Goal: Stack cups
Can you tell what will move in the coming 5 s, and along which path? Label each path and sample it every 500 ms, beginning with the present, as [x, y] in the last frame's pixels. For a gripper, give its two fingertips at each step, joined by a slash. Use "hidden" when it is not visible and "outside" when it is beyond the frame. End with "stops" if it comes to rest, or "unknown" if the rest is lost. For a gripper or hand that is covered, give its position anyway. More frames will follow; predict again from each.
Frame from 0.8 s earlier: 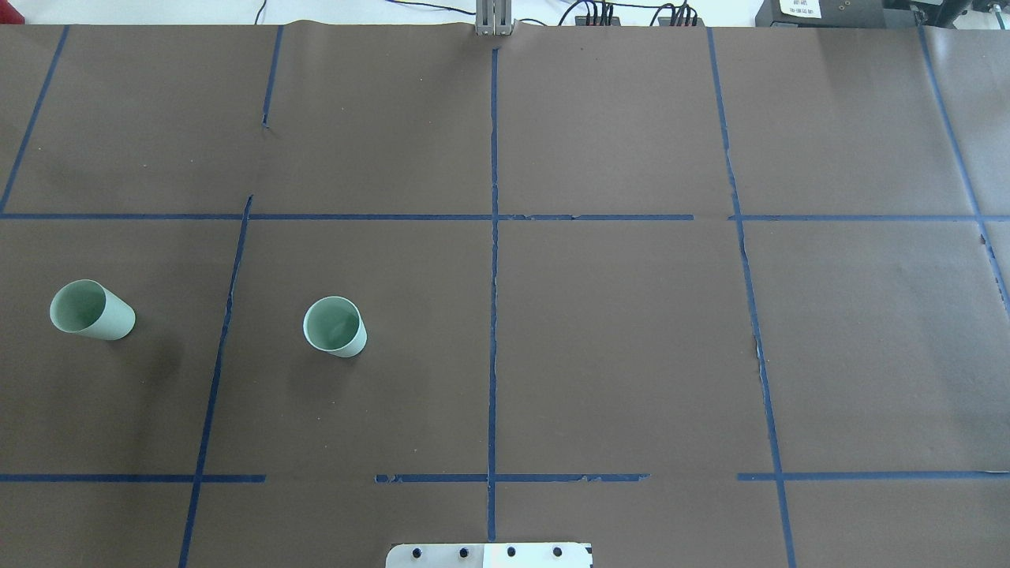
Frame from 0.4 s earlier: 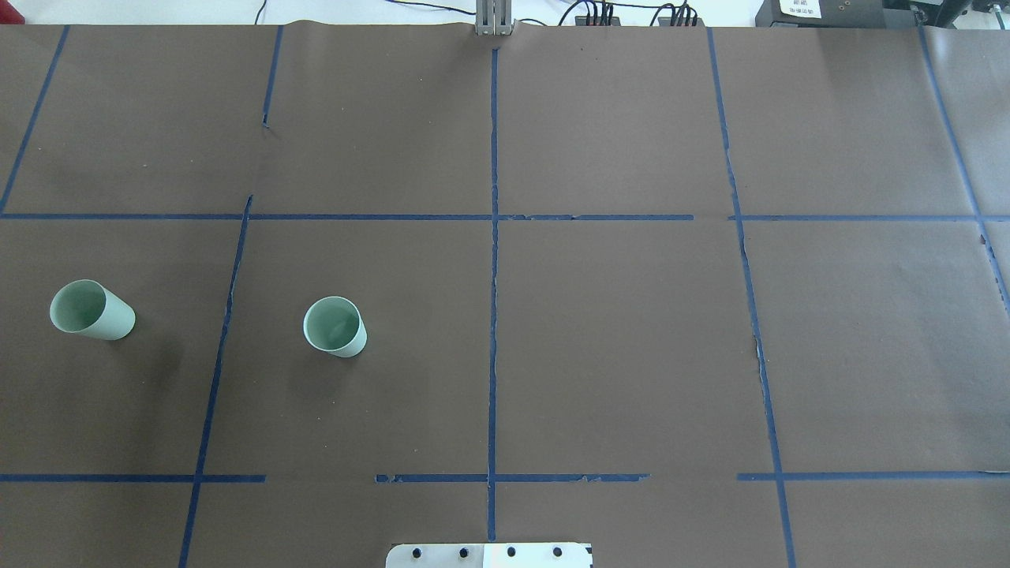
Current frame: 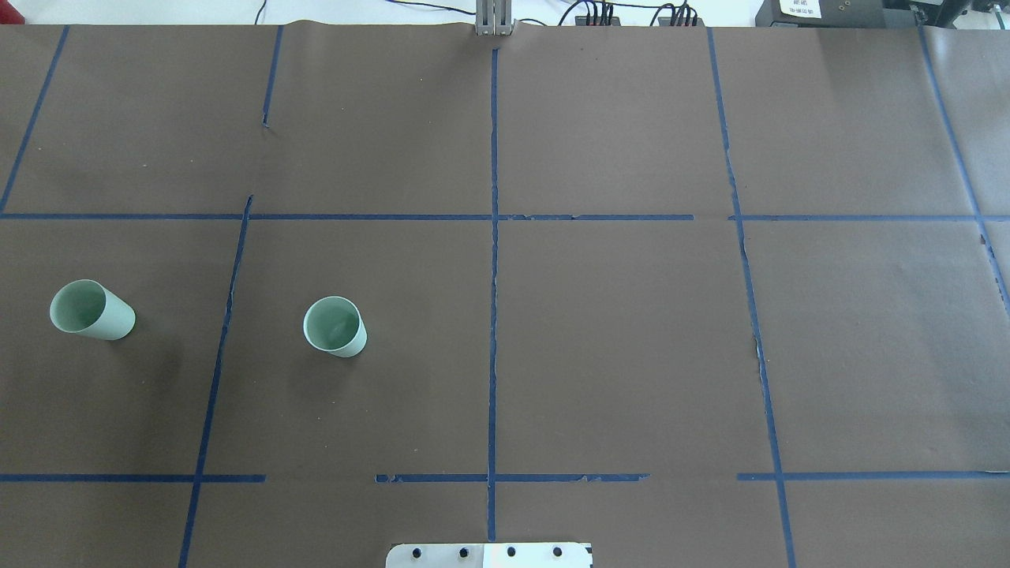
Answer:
pale green cup: [92, 311] [92, 311] [92, 311] [92, 311] [92, 311] [92, 311] [90, 296] [88, 279] [179, 261] [281, 287] [304, 288]
robot's left gripper: outside outside outside/[21, 256] [6, 285]/[65, 281] [26, 303]/[84, 300] [47, 313]/[87, 312] [71, 306]/[73, 306] [61, 284]/[63, 284] [147, 269]/[150, 269] [259, 302]/[261, 301] [282, 300]/[284, 299]

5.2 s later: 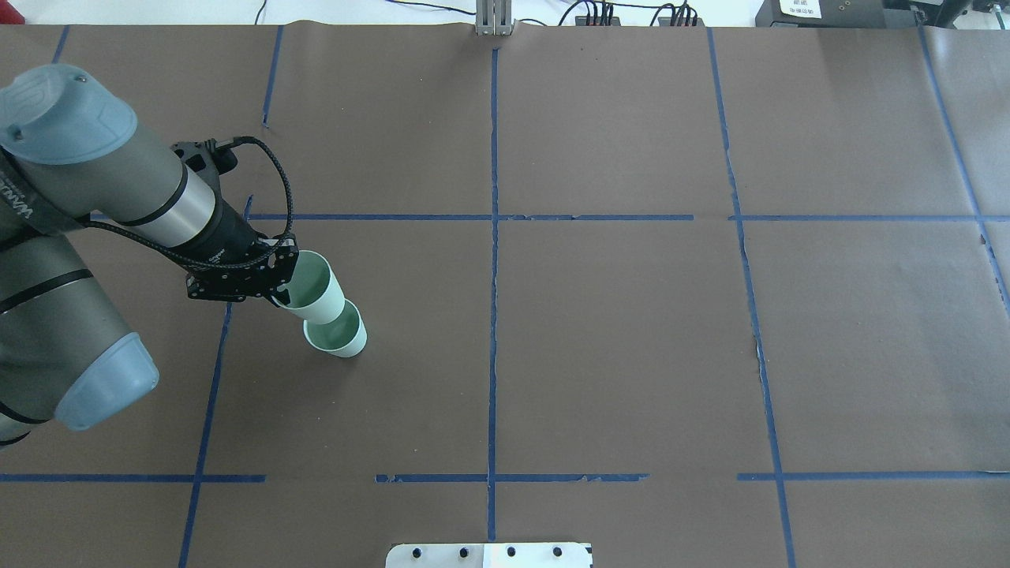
pale green cup: [309, 287] [314, 296] [322, 309] [331, 323] stops
robot's left gripper: [282, 300]/[284, 299] [287, 309]/[290, 309] [292, 319]/[295, 318] [262, 322]/[314, 303] [190, 254]/[256, 235] [46, 190]/[115, 187] outside outside outside outside outside

